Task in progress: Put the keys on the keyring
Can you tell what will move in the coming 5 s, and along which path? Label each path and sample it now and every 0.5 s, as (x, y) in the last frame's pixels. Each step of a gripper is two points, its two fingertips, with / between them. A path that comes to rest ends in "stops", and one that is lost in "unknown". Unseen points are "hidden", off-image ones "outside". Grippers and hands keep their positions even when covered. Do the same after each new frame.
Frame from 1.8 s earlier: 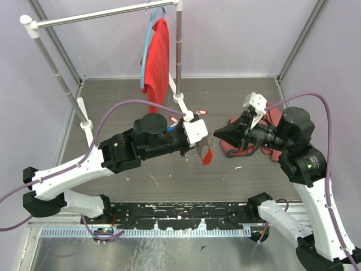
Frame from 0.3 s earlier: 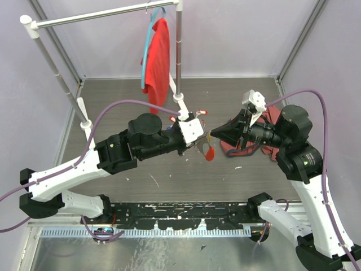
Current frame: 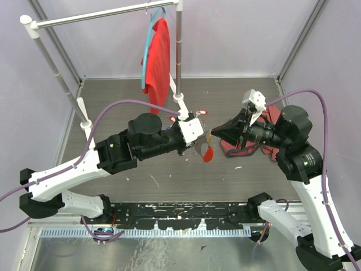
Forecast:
metal keyring holder with red grip: (205, 150) (205, 149) (206, 149) (204, 150) (200, 151) (197, 153) (194, 153) (193, 159) (192, 164) stops
key with yellow tag: (209, 137) (209, 136) (209, 136) (208, 137) (203, 140) (198, 142) (194, 142) (193, 146) (191, 150) stops
robot's left gripper: (206, 133)/(206, 133) (206, 133)/(206, 133) (207, 132)/(207, 132) (206, 133)/(206, 133) (200, 134)/(200, 134) (197, 138)/(197, 138) (190, 134)/(190, 134) (188, 138)/(188, 138) (189, 143)/(189, 143) stops
robot's right gripper: (212, 130)/(212, 130) (212, 129)/(212, 129) (211, 129)/(212, 129) (211, 130)/(213, 126) (213, 135)/(217, 126) (216, 132)/(222, 119) (214, 135)/(218, 119) (207, 131)/(209, 114) (196, 143)/(195, 129) (193, 146)/(191, 138) (190, 146)/(190, 143)

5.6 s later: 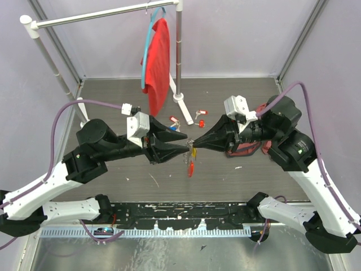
metal keyring holder with red grip: (190, 161) (198, 159) (202, 165) stops
key with yellow tag: (193, 151) (202, 151) (207, 157) (208, 158) (209, 158) (209, 158) (207, 157) (206, 156) stops
robot's left gripper: (188, 137)/(190, 148) (192, 132)/(196, 151) (201, 140)/(203, 149) (206, 144)/(207, 149) (206, 146)/(207, 152) (206, 148)/(206, 151) (206, 149)/(207, 153) (206, 151)/(206, 151) (202, 148)/(202, 148) (201, 146)/(201, 146) (201, 145)/(201, 145)
robot's right gripper: (194, 144)/(194, 144) (202, 143)/(202, 143) (207, 148)/(207, 148) (207, 150)/(207, 150) (208, 151)/(208, 151) (209, 151)/(209, 151) (208, 151)/(208, 151) (208, 152)/(208, 152) (208, 151)/(210, 142) (204, 148)/(205, 138) (203, 147)/(203, 140)

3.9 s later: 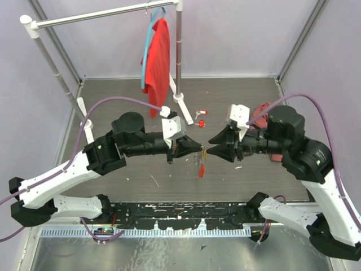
key with yellow tag: (204, 155) (204, 155) (204, 155) (206, 156) (207, 159) (208, 158) (212, 157) (211, 160) stops
robot's left gripper: (202, 148)/(202, 148) (201, 146)/(201, 146) (201, 145)/(201, 145) (202, 145)/(202, 145) (203, 146)/(203, 146) (201, 143)/(202, 153) (198, 143)/(200, 155) (201, 146)/(203, 156) (204, 149)/(205, 155) stops
robot's right gripper: (207, 151)/(209, 142) (205, 148)/(206, 139) (202, 147)/(203, 139) (203, 146)/(203, 142) (202, 145)/(202, 145) (203, 143)/(203, 143) (206, 145)/(206, 145) (208, 151)/(208, 151) (207, 155)/(207, 155) stops

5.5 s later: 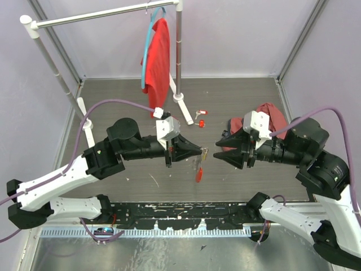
robot's right gripper: (213, 153)/(215, 143) (207, 151)/(208, 140) (204, 151)/(205, 142) (203, 148)/(203, 147) (203, 148)/(203, 146) (205, 149)/(205, 148) (203, 148)/(204, 147) (203, 148)/(204, 147) (203, 149)/(204, 148) (206, 153)/(207, 144) (206, 151)/(207, 143)

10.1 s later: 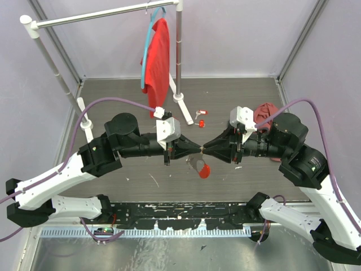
metal keyring holder with red grip: (200, 165) (200, 167) (203, 164) (202, 166) (203, 172) (204, 172) (204, 172) (204, 168) (203, 162) stops
key with yellow tag: (202, 152) (203, 157) (210, 159) (210, 160) (209, 162) (209, 163) (208, 164) (208, 158) (208, 151) stops
robot's left gripper: (202, 149)/(202, 149) (202, 149)/(202, 150) (202, 143)/(204, 156) (203, 143)/(206, 157) (208, 150)/(209, 157) (207, 154)/(208, 157) (209, 157)/(209, 157) (207, 152)/(207, 152) (206, 147)/(206, 147) stops
robot's right gripper: (202, 149)/(203, 145) (203, 150)/(203, 149) (209, 151)/(209, 150) (211, 155)/(211, 154) (210, 158)/(210, 157) (210, 158)/(210, 157) (210, 159)/(210, 158) (212, 156)/(215, 148) (217, 146)/(222, 141) (212, 145)/(215, 140) (209, 144)/(211, 141)

